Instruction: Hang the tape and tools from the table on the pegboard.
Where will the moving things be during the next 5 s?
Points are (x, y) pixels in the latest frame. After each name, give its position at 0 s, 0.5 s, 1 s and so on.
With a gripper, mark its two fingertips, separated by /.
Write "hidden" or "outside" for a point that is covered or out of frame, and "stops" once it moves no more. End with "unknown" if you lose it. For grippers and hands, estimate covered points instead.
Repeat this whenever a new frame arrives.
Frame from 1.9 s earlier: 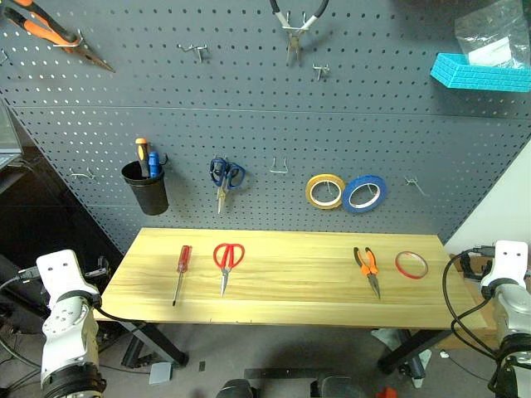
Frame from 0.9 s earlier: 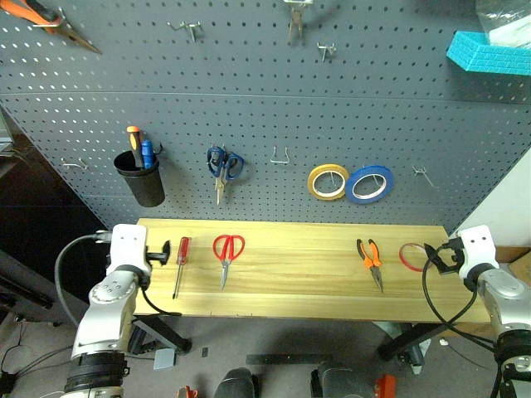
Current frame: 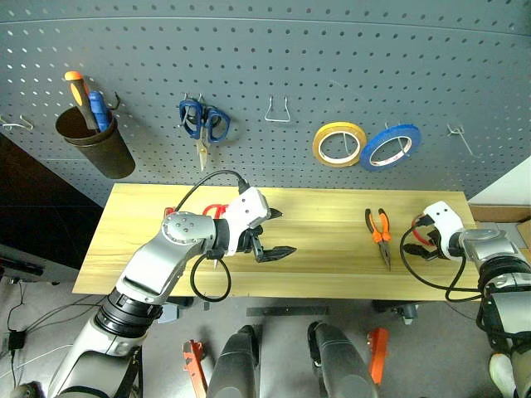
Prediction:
red tape roll: (427, 231) (425, 234) (437, 205) (452, 167) (451, 152) (440, 149) (433, 148) (428, 147) (424, 147) (426, 147) (434, 152)
small orange and black pliers: (380, 235) (382, 235) (379, 234) (375, 232) (373, 231) (369, 229) (367, 227) (365, 227) (363, 226) (346, 223) (304, 185)
red-handled scissors: (218, 230) (222, 228) (220, 229) (216, 231) (213, 232) (210, 235) (208, 236) (207, 236) (206, 237) (205, 237) (210, 233)
red-handled screwdriver: (166, 238) (170, 236) (168, 237) (164, 240) (162, 241) (158, 244) (156, 245) (155, 245) (153, 246) (152, 247) (157, 243)
left gripper: (283, 214)/(297, 249) (293, 220)/(304, 258) (307, 204)/(319, 245) (321, 182)/(337, 226) (331, 170)/(347, 215) (312, 166)/(332, 206) (271, 171)/(292, 201) (273, 172)/(293, 204) (268, 177)/(288, 207) (228, 177)/(254, 199) (187, 178)/(219, 195)
right gripper: (403, 247)/(435, 226) (414, 247)/(426, 238) (421, 220)/(430, 215) (429, 185)/(438, 182) (425, 169)/(435, 166) (399, 195)/(425, 191) (360, 221)/(391, 213) (357, 226)/(379, 221) (358, 224)/(370, 222) (341, 222)/(352, 219) (298, 185)/(310, 182)

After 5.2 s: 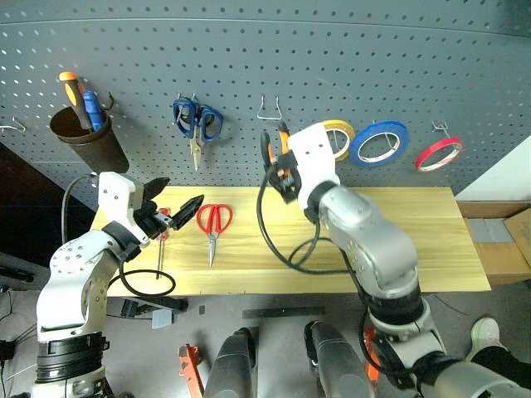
small orange and black pliers: (280, 161) (269, 48) (266, 80) (268, 96) stops
red-handled scissors: (213, 231) (213, 231) (212, 231) (212, 231) (212, 231) (212, 230) (207, 231) (206, 227) (188, 177) (188, 142) (193, 145)
left gripper: (170, 178)/(204, 195) (183, 157)/(217, 177) (201, 149)/(233, 172) (206, 154)/(237, 177) (199, 212)/(230, 224) (193, 241)/(220, 245) (199, 239)/(205, 240) (198, 237)/(206, 239) (175, 186)/(187, 193) (174, 151)/(190, 161) (169, 166)/(197, 178)
right gripper: (275, 161)/(286, 158) (262, 46)/(278, 41) (260, 89)/(275, 84) (254, 124)/(290, 106) (249, 197)/(282, 176) (239, 221)/(271, 194) (247, 219)/(276, 190) (258, 212)/(284, 178) (262, 206)/(286, 162) (263, 202)/(287, 158) (257, 207)/(283, 165)

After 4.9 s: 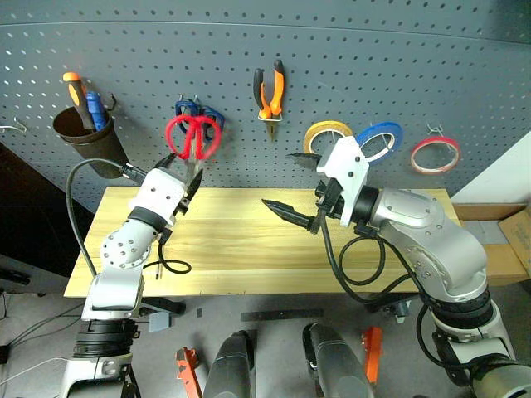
red tape roll: (435, 155) (435, 155) (436, 154) (437, 153) (440, 153) (441, 155) (443, 157) (441, 157) (440, 157) (434, 159) (420, 171)
small orange and black pliers: (269, 99) (269, 99) (268, 98) (267, 97) (267, 97) (272, 97) (274, 98) (274, 98) (273, 98) (271, 103) (269, 122)
red-handled scissors: (192, 148) (196, 134) (195, 133) (194, 133) (192, 133) (198, 132) (198, 132) (198, 132) (198, 132) (198, 136) (202, 152)
red-handled screwdriver: (161, 240) (161, 240) (157, 241) (154, 241) (133, 241) (127, 137) (60, 55) (63, 64) (89, 97) (107, 127) (119, 139)
left gripper: (177, 153)/(202, 169) (138, 221)/(176, 216) (141, 228)/(166, 224) (145, 235)/(155, 233) (129, 230)/(138, 227) (120, 118)/(136, 120) (40, 19)/(61, 23) (21, 16)/(57, 18) (12, 23)/(70, 23) (51, 37)/(121, 46) (121, 139)/(173, 148)
right gripper: (261, 200)/(286, 155) (241, 235)/(270, 204) (228, 230)/(258, 201) (215, 226)/(245, 199) (204, 208)/(231, 165) (201, 191)/(225, 141) (188, 160)/(215, 108) (190, 151)/(217, 97) (201, 147)/(226, 93) (229, 154)/(257, 108) (276, 197)/(303, 166)

